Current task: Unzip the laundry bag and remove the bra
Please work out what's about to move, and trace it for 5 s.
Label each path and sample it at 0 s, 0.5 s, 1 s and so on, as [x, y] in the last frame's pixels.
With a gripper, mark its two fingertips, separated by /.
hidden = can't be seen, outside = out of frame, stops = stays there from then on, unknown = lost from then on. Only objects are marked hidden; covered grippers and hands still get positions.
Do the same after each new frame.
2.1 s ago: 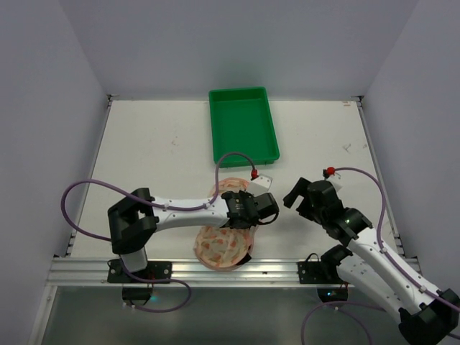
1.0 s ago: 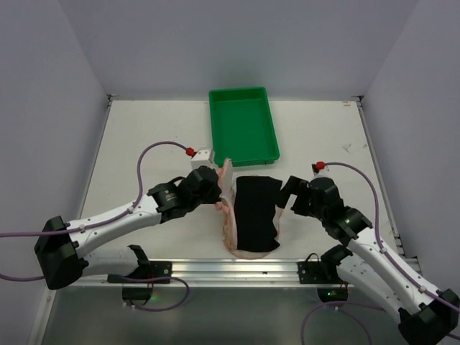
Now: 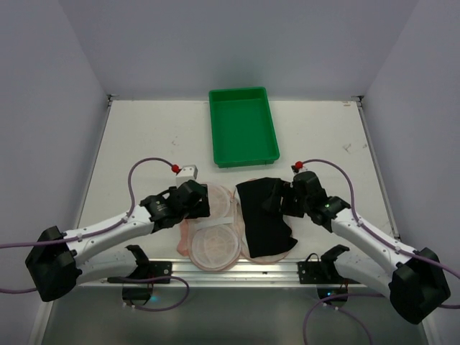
black bra: [264, 218] [264, 218] [265, 217] [266, 208] [261, 181] [247, 140] [238, 125] [239, 129] stops
robot's left gripper: [190, 208]/[209, 207] [202, 215]/[218, 215] [204, 215]/[219, 215] [205, 215]/[220, 215] [204, 214]/[222, 214] [198, 193]/[221, 192] [185, 193]/[208, 192] [184, 197]/[207, 196] [187, 205]/[208, 204] [193, 211]/[214, 210] [197, 210]/[217, 208]
robot's right gripper: [263, 205]/[281, 209] [265, 213]/[276, 215] [272, 207]/[273, 207] [271, 200]/[271, 200] [268, 172]/[268, 172] [250, 120]/[250, 120] [236, 106]/[236, 106] [239, 115]/[251, 119] [261, 134]/[280, 138] [269, 205]/[286, 209] [262, 207]/[276, 209]

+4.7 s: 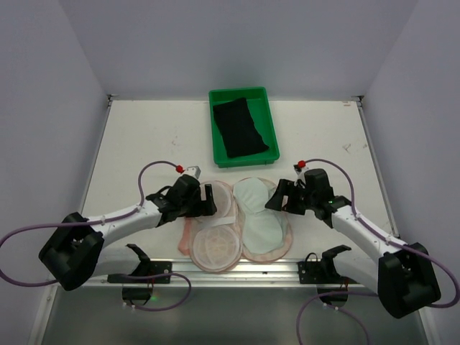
white bra: [260, 216] [261, 216] [261, 214] [262, 202] [262, 155] [253, 119] [240, 117] [238, 128] [240, 133] stops
robot's left gripper: [195, 211]/[216, 209] [196, 210]/[217, 209] [195, 211]/[216, 209] [195, 212]/[216, 209] [194, 204]/[216, 201] [174, 186]/[199, 183] [152, 180]/[178, 178] [151, 181]/[176, 179] [158, 182]/[182, 181] [175, 210]/[195, 205] [189, 215]/[198, 212]
robot's right gripper: [266, 205]/[281, 208] [260, 209]/[274, 211] [261, 210]/[263, 210] [264, 198]/[264, 198] [268, 161]/[268, 161] [255, 110]/[255, 110] [240, 108]/[240, 108] [241, 124]/[245, 125] [247, 115]/[264, 120] [266, 156]/[285, 158] [268, 203]/[286, 206]

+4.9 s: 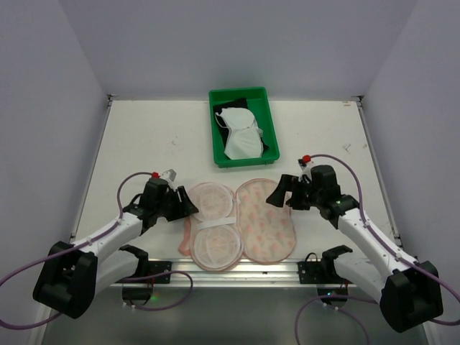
pink floral laundry bag: [240, 224] [240, 224] [240, 224] [250, 218] [262, 216] [264, 222] [263, 224] [262, 224] [262, 224] [262, 223] [256, 217]
robot's left gripper: [188, 214]/[198, 211] [193, 217]/[195, 216] [192, 217]/[194, 216] [203, 215]/[204, 215] [234, 212]/[235, 212] [238, 215]/[246, 212] [220, 224]/[233, 220] [195, 215]/[210, 209] [192, 198]/[210, 194] [173, 184]/[196, 180] [158, 186]/[182, 181]
robot's right gripper: [268, 200]/[285, 202] [277, 208]/[295, 217] [282, 216]/[283, 217] [289, 191]/[289, 191] [278, 196]/[278, 196] [254, 209]/[254, 209] [245, 219]/[245, 219] [230, 222]/[241, 224] [229, 187]/[248, 187] [254, 218]/[274, 217] [244, 219]/[263, 222]

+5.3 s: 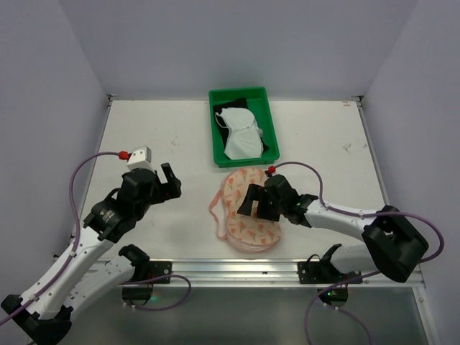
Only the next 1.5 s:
robot's left gripper: [155, 188]/[179, 182] [150, 183]/[175, 177] [114, 180]/[141, 172] [106, 188]/[133, 179]
robot's right gripper: [239, 211]/[257, 215] [252, 180]/[274, 182] [324, 175]/[348, 178] [340, 188]/[363, 190]

